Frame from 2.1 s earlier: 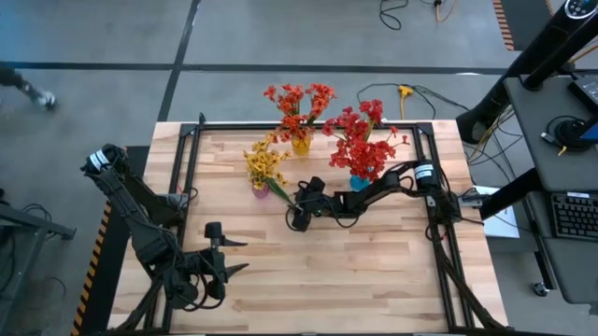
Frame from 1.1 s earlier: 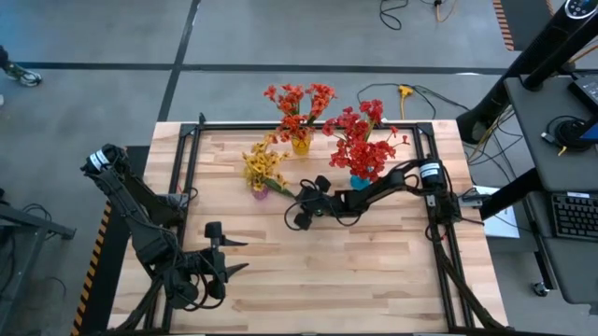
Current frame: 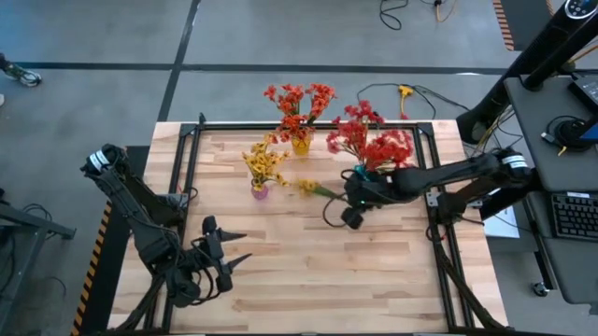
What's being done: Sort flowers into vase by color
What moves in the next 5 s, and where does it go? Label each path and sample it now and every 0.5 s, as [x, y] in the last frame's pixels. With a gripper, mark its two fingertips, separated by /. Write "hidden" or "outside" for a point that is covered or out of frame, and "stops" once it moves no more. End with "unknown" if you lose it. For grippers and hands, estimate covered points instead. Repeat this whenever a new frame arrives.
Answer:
yellow flower stem: [318, 190] [305, 216] [273, 247] [254, 252] [242, 254] [234, 245] [230, 230] [223, 210] [212, 181] [215, 177] [223, 173]
robot's left gripper: [247, 236]/[252, 253] [253, 244]/[257, 260] [260, 255]/[263, 273] [269, 243]/[273, 261] [278, 247]/[280, 267] [278, 247]/[279, 252] [275, 238]/[276, 239] [254, 204]/[254, 204] [236, 176]/[237, 177] [244, 177]/[244, 177] [250, 173]/[250, 173]
robot's right gripper: [347, 201]/[348, 201] [344, 221]/[344, 221] [327, 244]/[327, 244] [303, 250]/[303, 250] [275, 250]/[275, 250] [274, 250]/[274, 250] [276, 246]/[275, 234] [290, 237]/[290, 222] stops

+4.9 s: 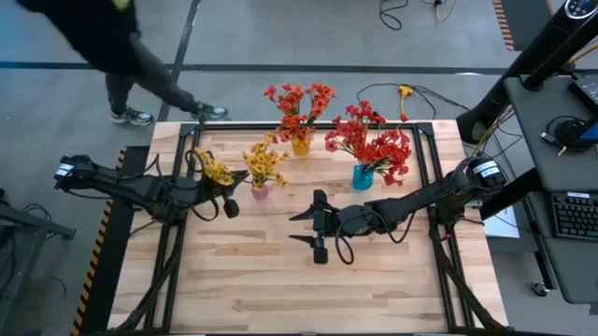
yellow flower stem: [221, 174] [230, 172] [236, 173] [240, 175] [243, 177] stops
robot's left gripper: [248, 172]/[248, 172] [254, 172]/[254, 172] [257, 173]/[257, 173] [256, 172]/[257, 175] [252, 169]/[256, 180] [247, 169]/[253, 184] [230, 172]/[235, 187] [223, 201]/[226, 219] [233, 219]/[235, 240] [247, 227]/[244, 243] [225, 224]/[219, 235]
robot's right gripper: [289, 235]/[289, 221] [289, 235]/[289, 221] [289, 235]/[289, 221] [289, 235]/[289, 221] [289, 235]/[289, 221] [289, 235]/[289, 221] [289, 235]/[290, 221] [303, 240]/[301, 225] [327, 208]/[327, 193] [355, 198]/[356, 183] [368, 193]/[368, 179]

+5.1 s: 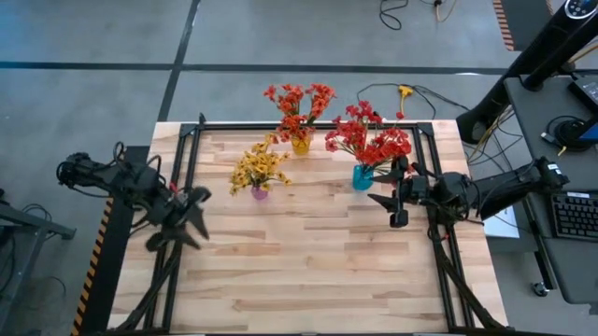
robot's left gripper: [211, 239]/[204, 247] [220, 245]/[219, 247] [220, 235]/[220, 235] [224, 240]/[224, 240] [229, 238]/[229, 238] stops
robot's right gripper: [368, 192]/[368, 179] [377, 191]/[376, 177] [389, 191]/[388, 177] [388, 198]/[387, 185] stops

